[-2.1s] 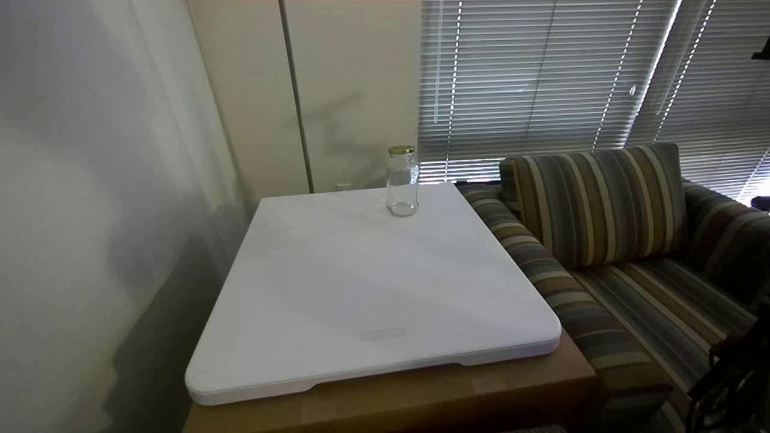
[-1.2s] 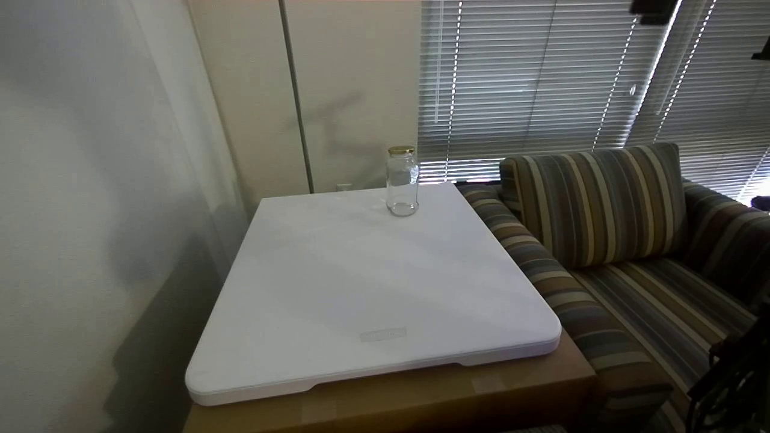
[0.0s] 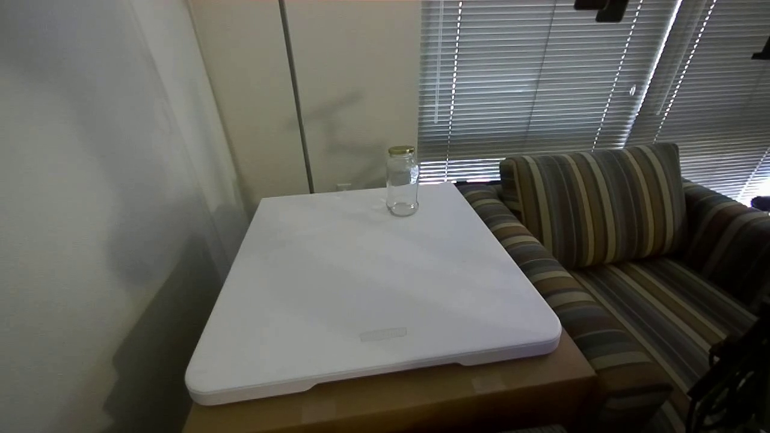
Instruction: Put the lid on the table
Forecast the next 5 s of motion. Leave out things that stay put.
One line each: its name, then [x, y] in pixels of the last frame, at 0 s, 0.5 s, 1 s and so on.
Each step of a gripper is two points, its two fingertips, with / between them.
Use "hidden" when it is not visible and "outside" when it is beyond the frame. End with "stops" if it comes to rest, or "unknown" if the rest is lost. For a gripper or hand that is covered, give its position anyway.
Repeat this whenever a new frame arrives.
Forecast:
gripper: [602, 17]/[586, 6] [595, 10]/outside outside outside outside outside outside outside [432, 7]/[389, 3] [433, 7]/[389, 4] [447, 33]/[407, 36]

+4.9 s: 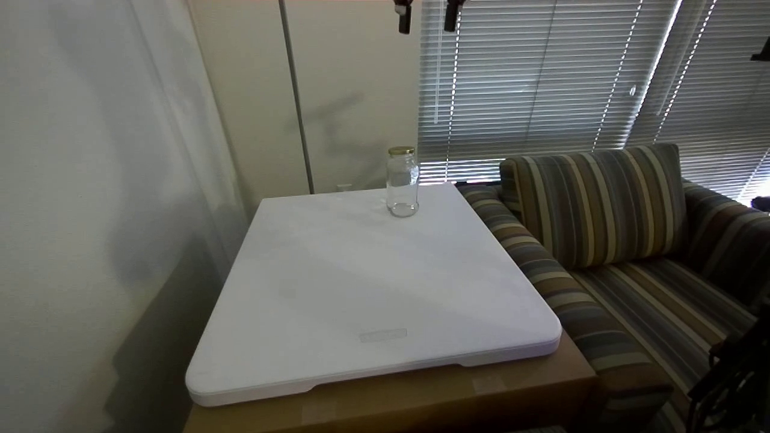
gripper: [446, 29]/[406, 32] [446, 55]/[408, 59] [443, 55]/[405, 60] [432, 75]/[396, 79] [429, 99]/[394, 103] [428, 103]/[393, 105] [435, 118]/[400, 121] [434, 132]/[398, 132] stops

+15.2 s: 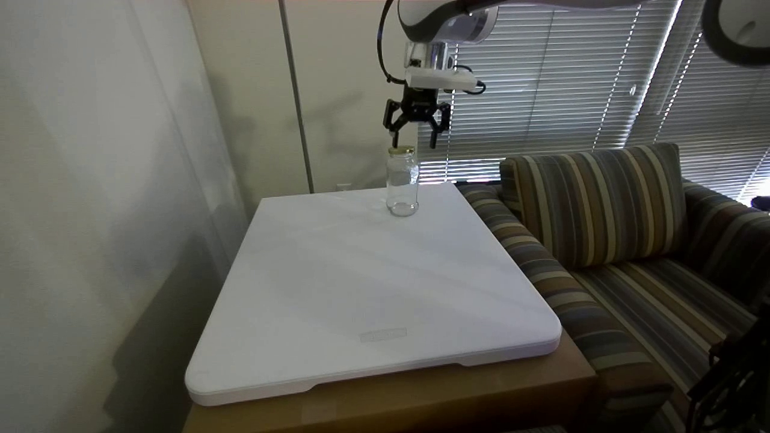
gripper: [431, 148]/[397, 148] [430, 137]/[395, 140] [431, 127]/[395, 131] [424, 126]/[390, 129] [420, 140]/[386, 142] [418, 150]/[386, 152] [419, 154]/[386, 156] [419, 153]/[386, 156] [414, 155]/[390, 157] stops

